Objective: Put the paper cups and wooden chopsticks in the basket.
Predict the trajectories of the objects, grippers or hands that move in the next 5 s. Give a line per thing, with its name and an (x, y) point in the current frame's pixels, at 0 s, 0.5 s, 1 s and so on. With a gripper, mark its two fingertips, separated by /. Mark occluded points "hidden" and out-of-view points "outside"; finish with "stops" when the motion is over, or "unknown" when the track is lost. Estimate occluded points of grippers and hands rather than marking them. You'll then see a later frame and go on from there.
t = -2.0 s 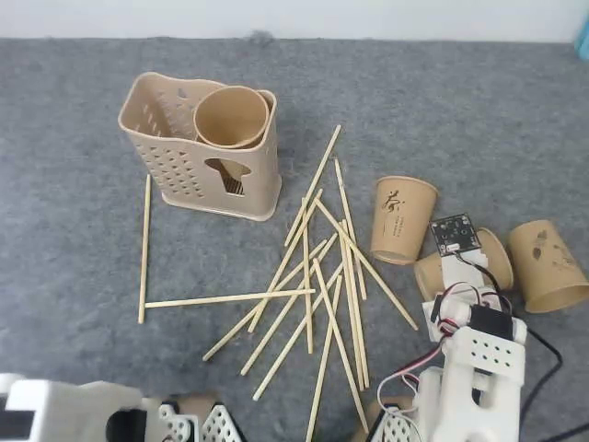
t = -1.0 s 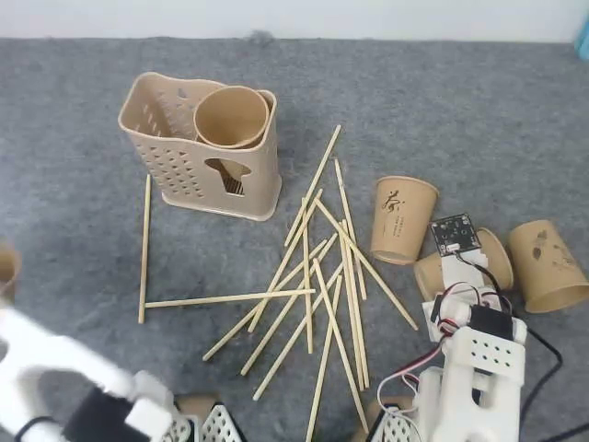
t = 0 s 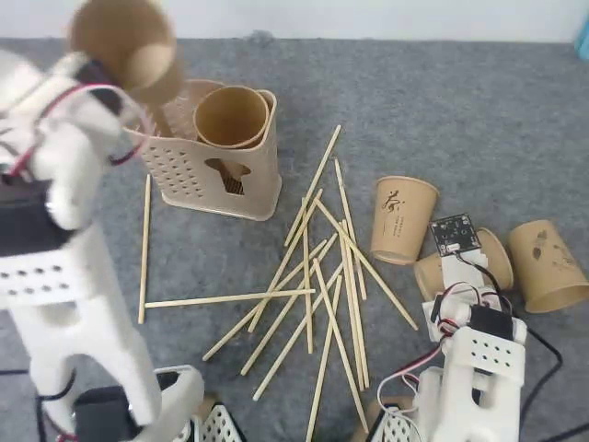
brown paper cup: (128, 51) (219, 72) (220, 88) (231, 120) stops
brown paper cup with lettering: (402, 219) (402, 219) (402, 219) (402, 219) (402, 219) (402, 219) (402, 219) (402, 219) (401, 222) (397, 227) (398, 259)
brown paper cup with lettering: (465, 268) (465, 268) (465, 268) (465, 268) (465, 268) (465, 268) (465, 268) (465, 268) (466, 270) (468, 274) (478, 290)
left gripper: (107, 78)/(98, 75) (198, 87)/(190, 83) (198, 97)/(189, 91) (196, 114)/(180, 98) (117, 180)/(102, 163) (53, 269)/(40, 255) (88, 295)/(78, 282) (109, 296)/(101, 284) stops
right gripper: (444, 319)/(455, 317) (447, 320)/(458, 318) (447, 320)/(458, 318) (447, 320)/(458, 318) (447, 320)/(458, 318) (454, 309)/(465, 308) (474, 249)/(487, 248) (455, 163)/(471, 166) (438, 162)/(459, 165) (410, 192)/(433, 192) (401, 241)/(427, 228)

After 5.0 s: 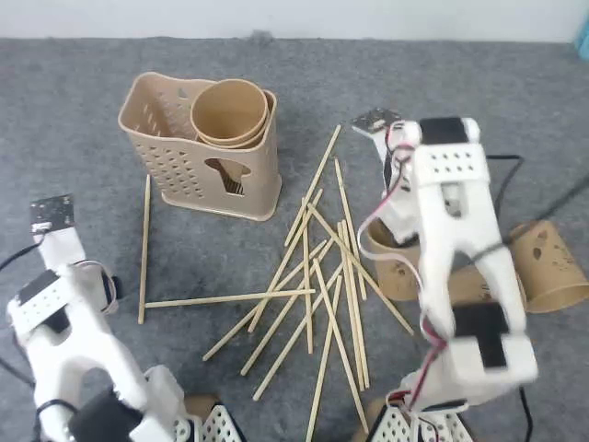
brown paper cup with lettering: (398, 259) (411, 258) (406, 261) (395, 230) (345, 149) (235, 81) (233, 101) (221, 99) (223, 99) (218, 99) (218, 102)
right gripper: (401, 241)/(427, 228) (427, 251)/(447, 238) (425, 255)/(442, 246) (425, 224)/(434, 220) (377, 143)/(387, 138) (263, 64)/(274, 56) (258, 87)/(267, 80) (267, 63)/(287, 51) (280, 117)/(299, 102) (253, 150)/(268, 136) (286, 152)/(303, 140)

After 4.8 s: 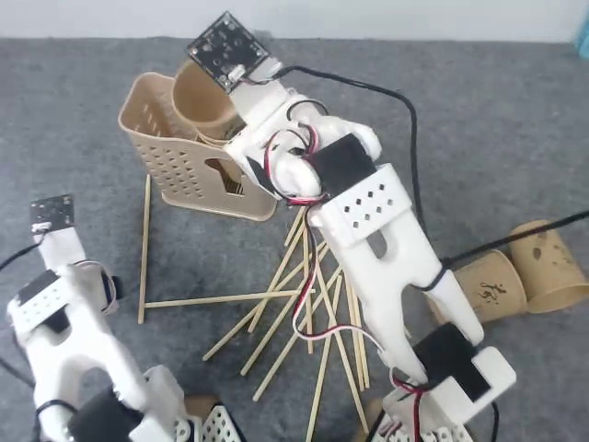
brown paper cup with lettering: (214, 99) (224, 108) (229, 113) stops
brown paper cup with lettering: (478, 290) (478, 290) (478, 290) (478, 290) (480, 289) (471, 293) (460, 297) (475, 280) (471, 288) (464, 291) (472, 276)
right gripper: (237, 141)/(252, 127) (359, 168)/(379, 158) (447, 199)/(469, 192) (483, 237)/(505, 229) (514, 269)/(536, 261) (504, 274)/(521, 265) (494, 276)/(506, 269) (502, 258)/(512, 252) (479, 283)/(489, 275) (453, 311)/(468, 299) (466, 311)/(486, 303)

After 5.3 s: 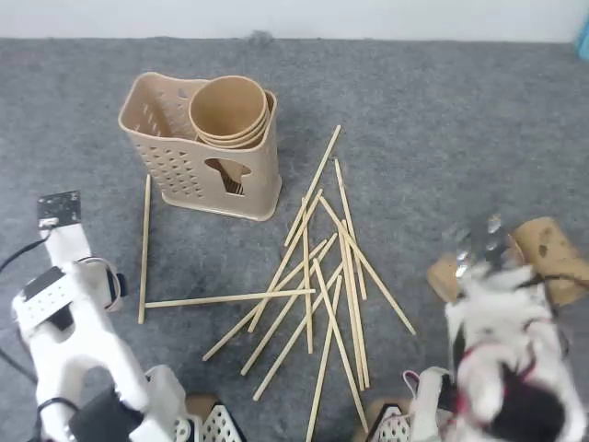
brown paper cup with lettering: (478, 267) (478, 267) (478, 267) (433, 288) (410, 299) (362, 342) (360, 365) (359, 388) (359, 374) (359, 353) (361, 334)
right gripper: (474, 311)/(497, 306) (500, 277)/(522, 277) (526, 243)/(547, 248) (462, 259)/(473, 256) (399, 296)/(410, 287) (410, 297)/(423, 286) (386, 331)/(391, 315) (361, 365)/(358, 344) (354, 350)/(354, 332) (354, 333)/(359, 319) (356, 332)/(362, 318)

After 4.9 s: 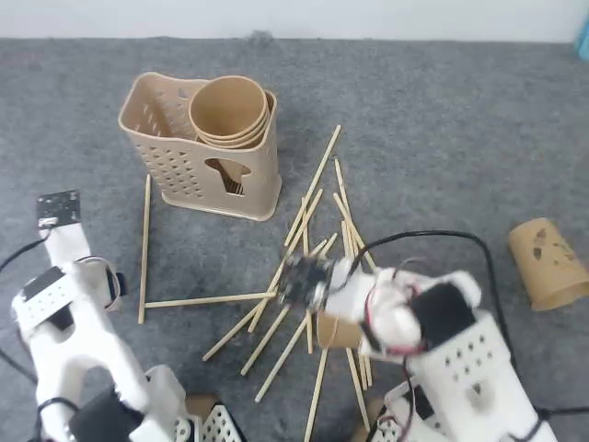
brown paper cup with lettering: (361, 325) (360, 369) (361, 378) (368, 362) (366, 313) (357, 247) (348, 182) (297, 133) (231, 101) (223, 97) (226, 107)
right gripper: (361, 333)/(365, 320) (339, 324)/(351, 308) (312, 363)/(321, 342) (331, 349)/(341, 331) (353, 297)/(364, 284) (364, 237)/(375, 227) (375, 177)/(386, 170) (329, 127)/(339, 122) (260, 90)/(272, 84) (265, 79)/(286, 70) (323, 94)/(349, 85)

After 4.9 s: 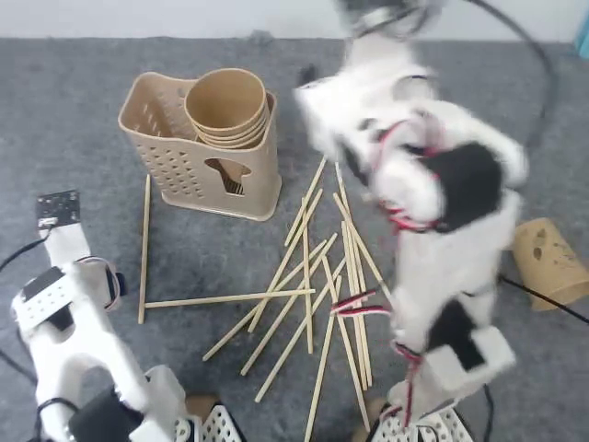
brown paper cup with leaf print: (549, 264) (549, 264) (549, 264) (549, 264) (549, 264) hidden (497, 136) (364, 78) (259, 75) (258, 78) (244, 78)
right gripper: (306, 77)/(331, 67) (394, 160)/(417, 158) (483, 242)/(503, 249) (535, 290)/(553, 302) (545, 278)/(557, 287) (538, 242)/(547, 247) (492, 188)/(502, 187) (353, 136)/(363, 127) (248, 111)/(258, 102) (251, 122)/(260, 112) (249, 98)/(261, 88)

